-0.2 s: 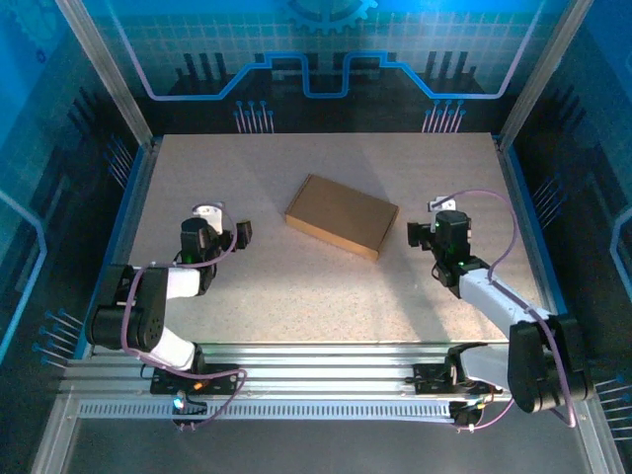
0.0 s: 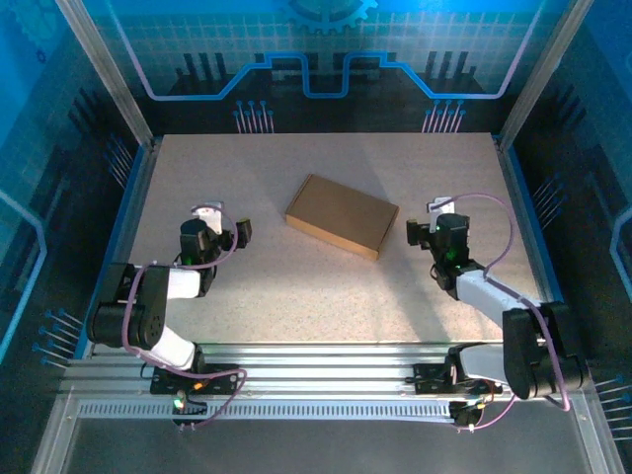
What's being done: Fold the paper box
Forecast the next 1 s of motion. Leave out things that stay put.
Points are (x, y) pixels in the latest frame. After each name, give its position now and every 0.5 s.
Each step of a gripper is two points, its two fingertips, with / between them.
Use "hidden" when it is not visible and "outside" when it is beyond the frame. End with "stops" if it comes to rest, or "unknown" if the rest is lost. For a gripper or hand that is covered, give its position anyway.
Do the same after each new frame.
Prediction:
robot's right gripper: (417, 221)/(452, 218) (413, 227)/(446, 224) (407, 225)/(439, 219)

